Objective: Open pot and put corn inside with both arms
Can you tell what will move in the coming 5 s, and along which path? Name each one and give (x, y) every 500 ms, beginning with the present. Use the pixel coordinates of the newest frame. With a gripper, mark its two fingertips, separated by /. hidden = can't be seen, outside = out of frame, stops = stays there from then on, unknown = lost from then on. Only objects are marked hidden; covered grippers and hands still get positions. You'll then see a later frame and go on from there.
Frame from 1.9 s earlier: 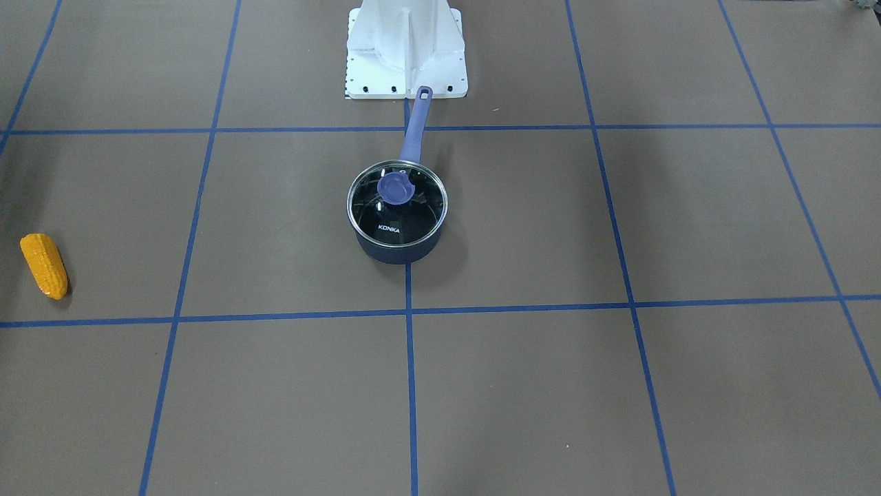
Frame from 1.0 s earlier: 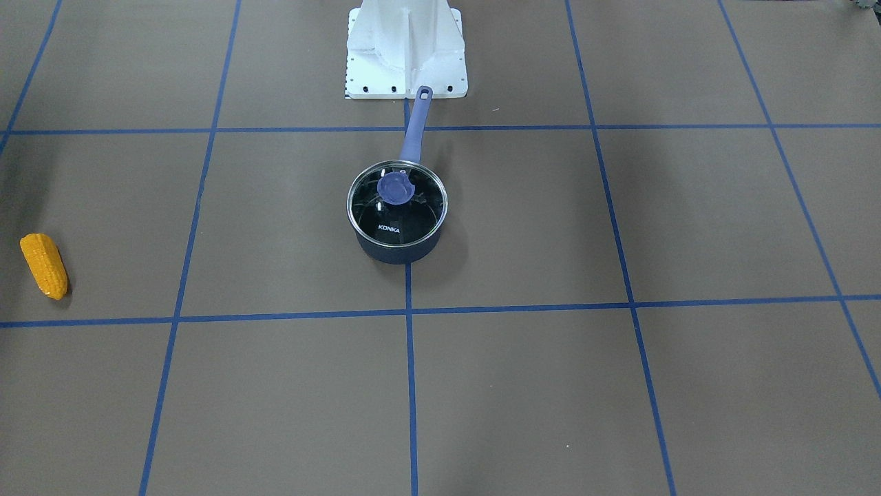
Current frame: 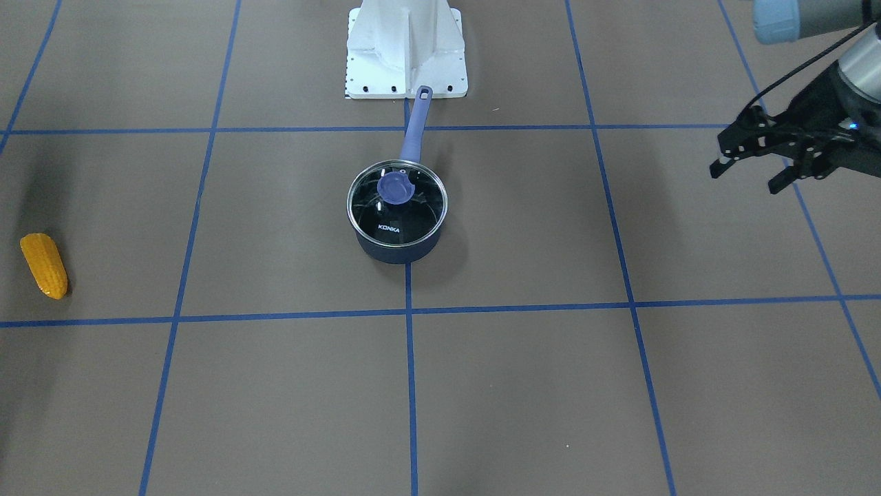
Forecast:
robot's left gripper: (742, 187)/(688, 173) (610, 165)/(555, 157) (515, 131)/(459, 128) (457, 130)/(399, 130) (444, 143)/(386, 144) (438, 157)/(382, 159) (433, 173)/(378, 175) (434, 176)/(379, 179) (434, 188)/(380, 191) (429, 196)/(377, 200) (424, 192)/(374, 196)
robot's right gripper: outside (8, 275)/outside (27, 268)/outside (55, 261)/(0, 276) (64, 263)/(11, 277) (61, 265)/(25, 275) (62, 265)/(28, 274) (60, 268)/(39, 273) (60, 268)/(39, 274) (52, 273)/(30, 279) (52, 271)/(29, 278)

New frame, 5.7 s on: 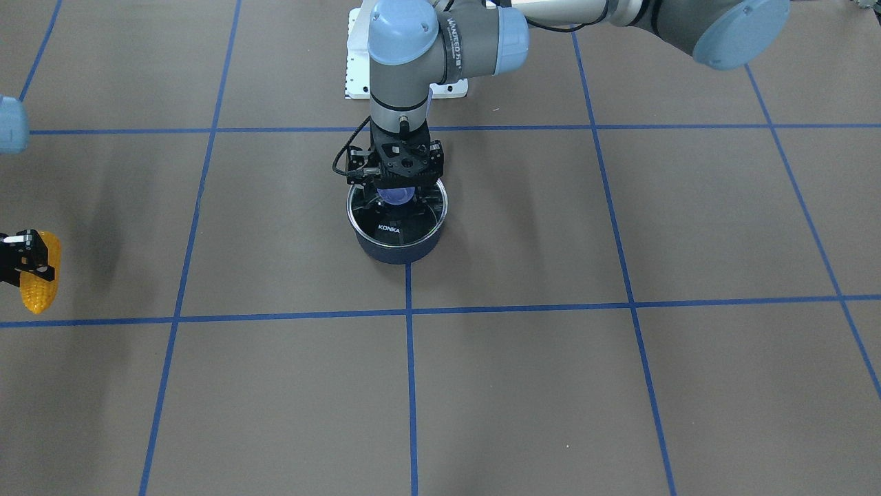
yellow corn cob: (40, 273) (48, 276) (56, 280) (64, 284) (130, 273) (196, 262) (262, 250) (308, 231) (353, 212) (376, 202) (382, 201)
glass lid with blue knob: (396, 201) (412, 197) (428, 192) (444, 187) (507, 200) (570, 212) (633, 225) (691, 231) (749, 237) (772, 244) (768, 249)
robot's left gripper: (420, 190)/(372, 193) (413, 192)/(378, 194) (410, 185)/(375, 186) (461, 173)/(425, 172) (554, 189)/(517, 186) (624, 210)/(587, 206) (687, 224)/(652, 216) (756, 229)/(721, 219) (795, 237)/(761, 226) (794, 244)/(761, 234) (790, 245)/(757, 237)
robot's right gripper: (52, 272)/(29, 279) (51, 274)/(29, 281) (52, 275)/(29, 282) (72, 284)/(49, 289) (149, 278)/(126, 282) (234, 265)/(212, 267) (306, 246)/(285, 246) (354, 221)/(332, 221) (384, 209)/(362, 209) (390, 207)/(369, 207) (392, 205)/(372, 205)

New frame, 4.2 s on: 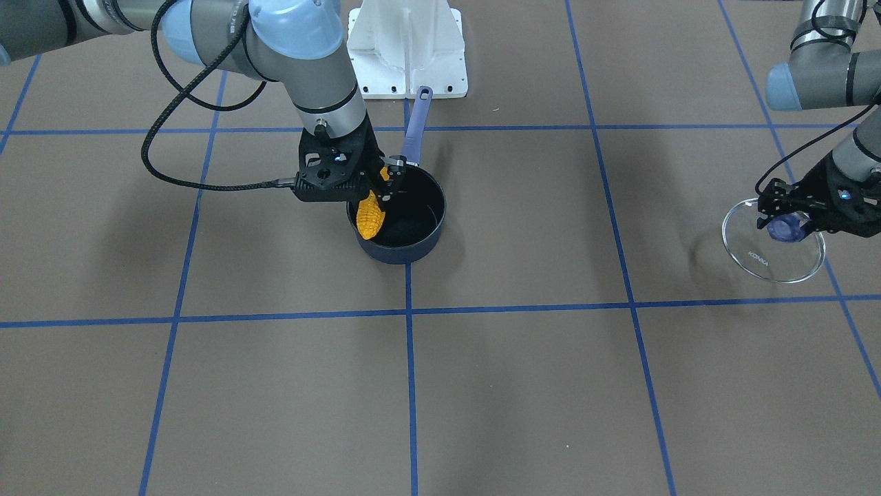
yellow corn cob: (373, 204) (379, 201) (383, 204) (385, 211) (387, 217) stops
glass lid with blue knob: (774, 240) (771, 247) (766, 250) (760, 250) (755, 251) (749, 251) (744, 252) stops
robot's left gripper: (798, 242)/(764, 231) (792, 244)/(759, 235) (789, 246)/(756, 237) (786, 247)/(754, 239) (776, 246)/(744, 238) (767, 246)/(735, 237) (766, 247)/(731, 237) (773, 242)/(729, 227) (852, 248)/(802, 229) outside/(872, 234) outside
robot's right gripper: (388, 208)/(367, 208) (390, 206)/(369, 207) (393, 203)/(373, 204) (396, 201)/(373, 201) (406, 203)/(354, 203) (404, 207)/(350, 207) (403, 206)/(348, 208) (366, 223)/(307, 224) (175, 278)/(103, 286) outside outside

